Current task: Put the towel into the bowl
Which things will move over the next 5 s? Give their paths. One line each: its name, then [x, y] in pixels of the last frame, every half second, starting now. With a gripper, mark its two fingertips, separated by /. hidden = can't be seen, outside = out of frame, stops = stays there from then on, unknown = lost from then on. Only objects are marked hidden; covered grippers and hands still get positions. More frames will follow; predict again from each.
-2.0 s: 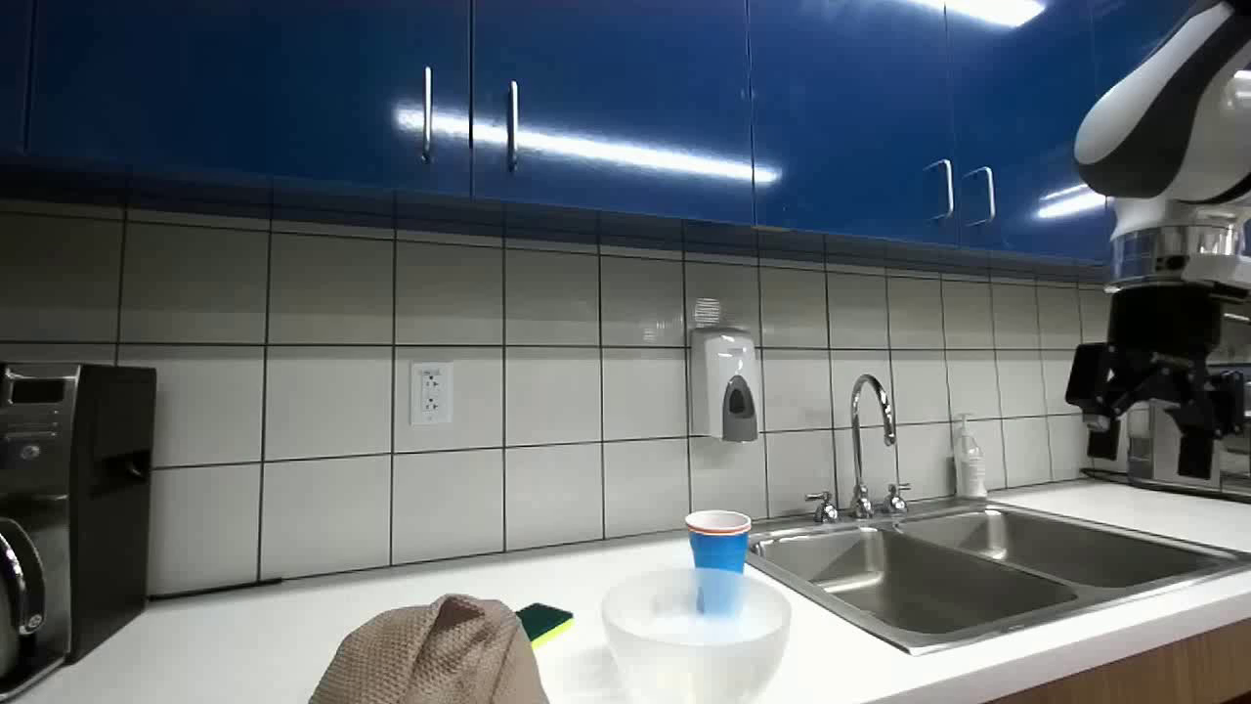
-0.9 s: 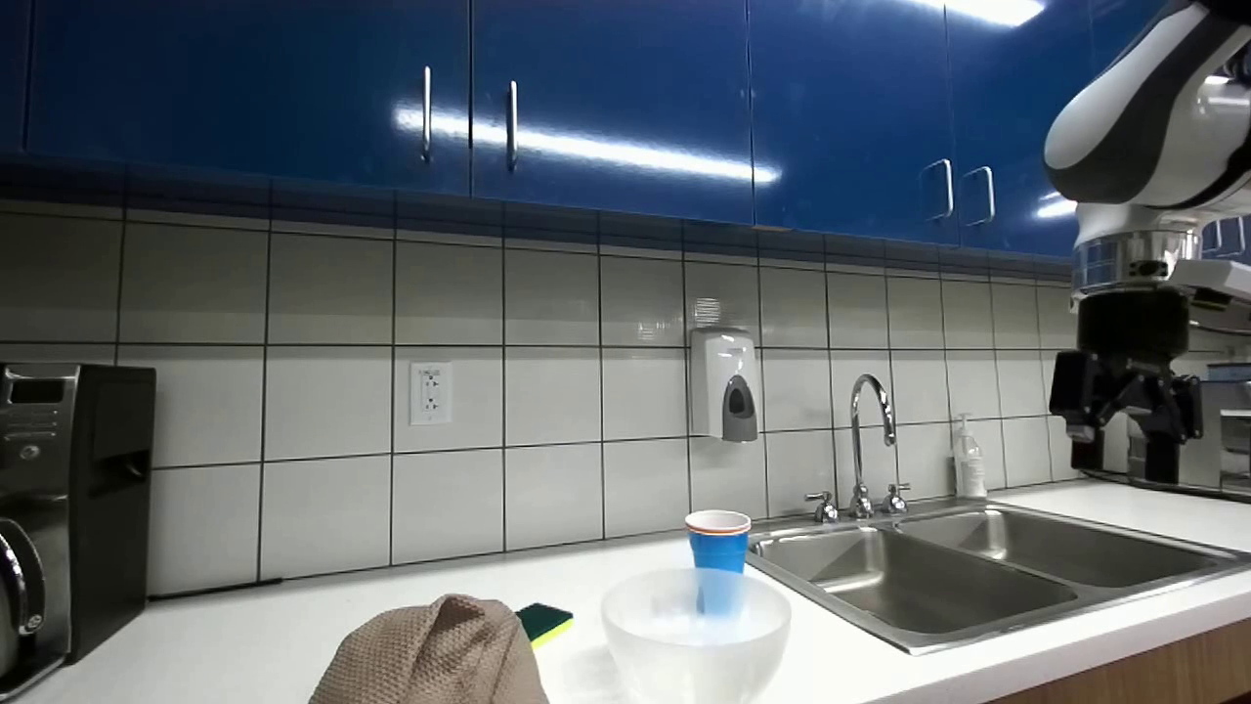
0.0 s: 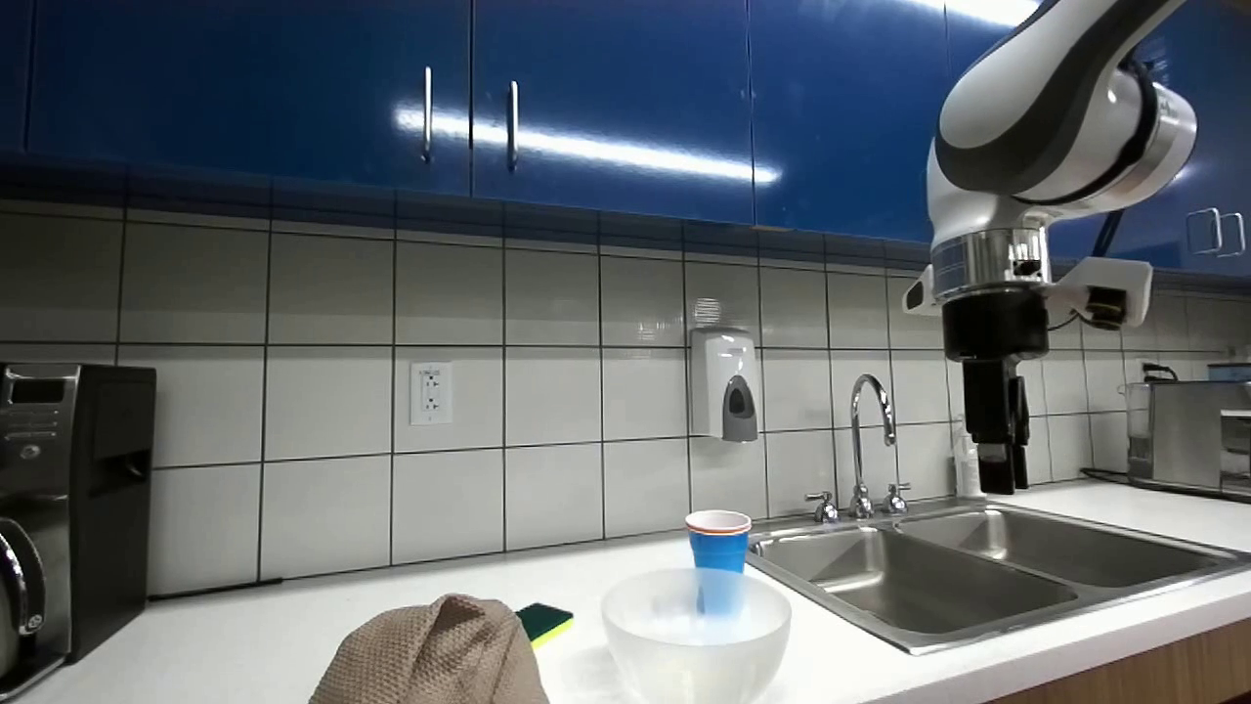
gripper: [1010, 488]/[1003, 494] [936, 483]/[944, 497] [841, 472]/[850, 496] [741, 477]/[743, 510] [655, 481]/[653, 520] [587, 491]/[587, 538] [526, 506]/[526, 557] [485, 534]/[484, 587] [462, 555]/[459, 606] [463, 555]/[460, 603] [458, 571]/[455, 619]

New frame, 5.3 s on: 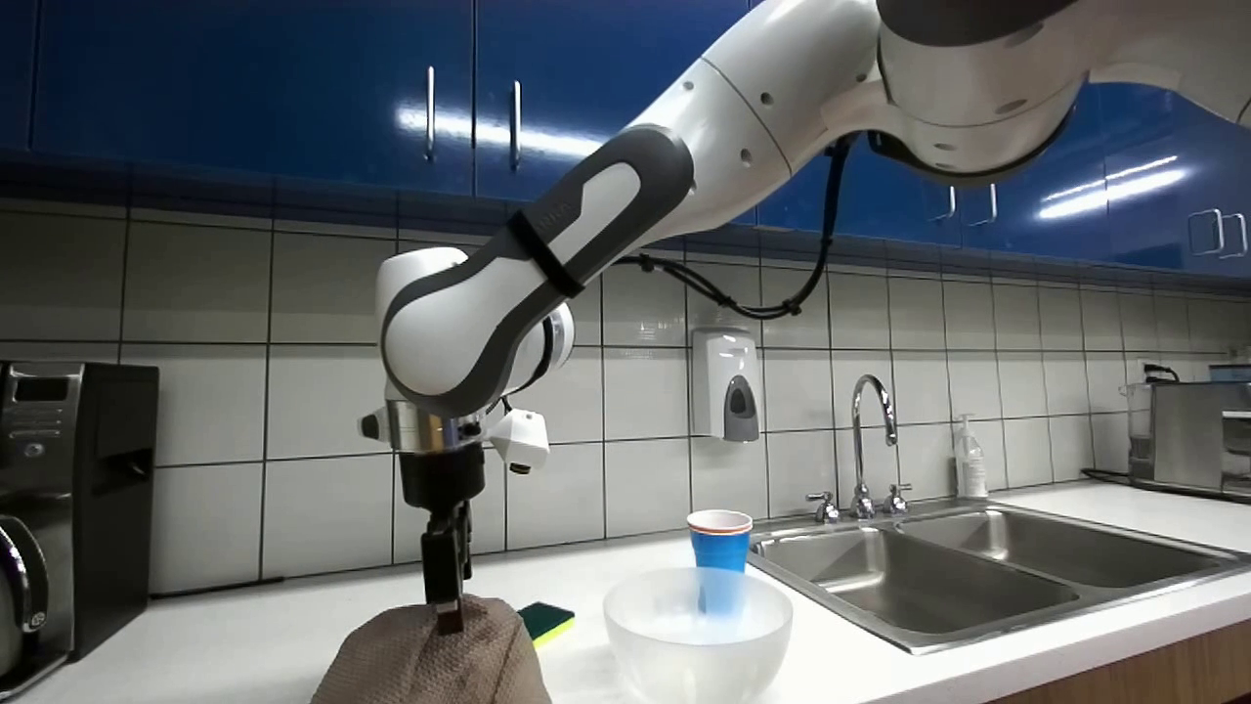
brown towel: [432, 669] [432, 669] [434, 669] [434, 667] [437, 649] [461, 612] [492, 570] [524, 527] [580, 518] [639, 511] [692, 509]
gripper: [459, 579]/[456, 626] [462, 593]/[460, 631] [462, 615]/[462, 625] [463, 613]/[463, 614] [459, 584]/[459, 586] [469, 513]/[469, 514] [502, 463]/[502, 463] [540, 431]/[540, 432] [595, 393]/[595, 394] [650, 375]/[650, 375] [703, 421]/[703, 421]

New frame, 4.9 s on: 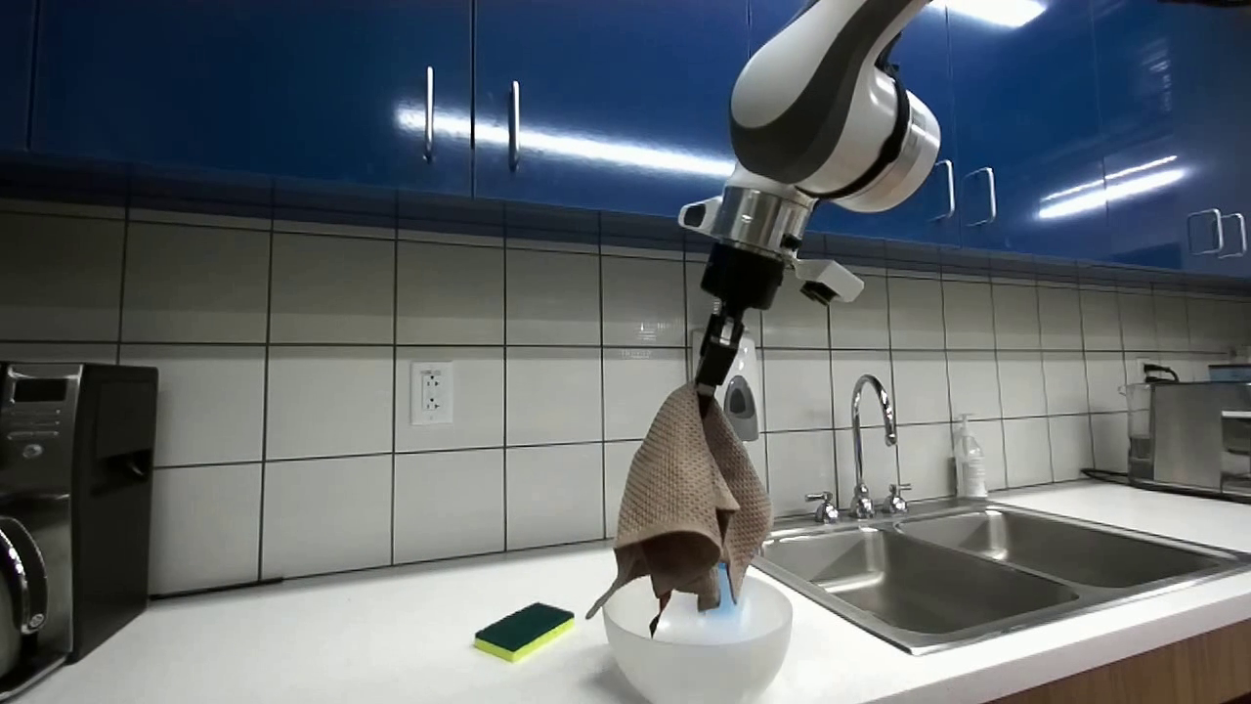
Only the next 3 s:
brown towel: [690, 505] [706, 541] [721, 578] [719, 600] stops
gripper: [697, 413]/[697, 414] [732, 461]/[732, 462] [742, 492]/[743, 495] [743, 492]/[751, 513] [749, 483]/[759, 512] [790, 483]/[792, 504] [856, 465]/[849, 476]

